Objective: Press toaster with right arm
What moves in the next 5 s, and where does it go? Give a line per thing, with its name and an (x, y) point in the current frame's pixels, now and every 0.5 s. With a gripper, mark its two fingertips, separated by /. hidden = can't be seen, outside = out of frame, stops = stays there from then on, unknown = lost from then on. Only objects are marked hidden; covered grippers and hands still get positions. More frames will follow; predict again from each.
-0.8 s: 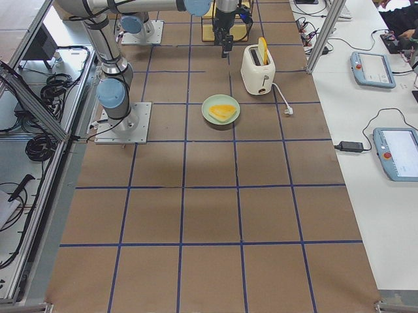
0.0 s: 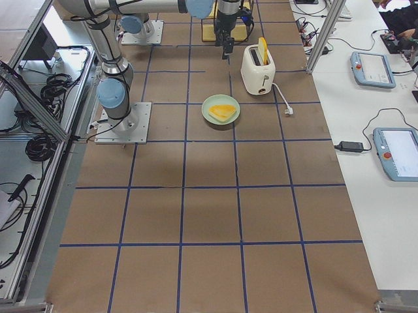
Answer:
black robot gripper: (225, 59)/(226, 58) (232, 60)/(233, 59) (243, 63)/(244, 62) (256, 67)/(257, 66) (261, 71)/(262, 69) (264, 73)/(265, 72) (264, 75)/(266, 74) (265, 76)/(266, 75) (264, 79)/(266, 78) (264, 82)/(265, 81) (264, 85)/(265, 83)

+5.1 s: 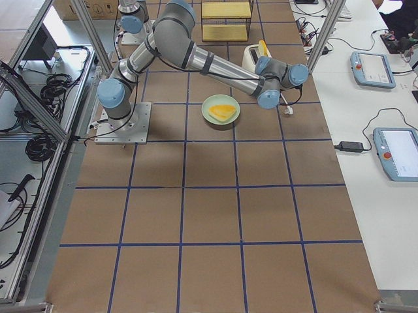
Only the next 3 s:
black robot gripper: (264, 85)/(265, 83) (267, 73)/(268, 72) (263, 63)/(264, 62) (259, 53)/(260, 52) (248, 50)/(249, 49) (229, 58)/(231, 57) (227, 60)/(228, 59)

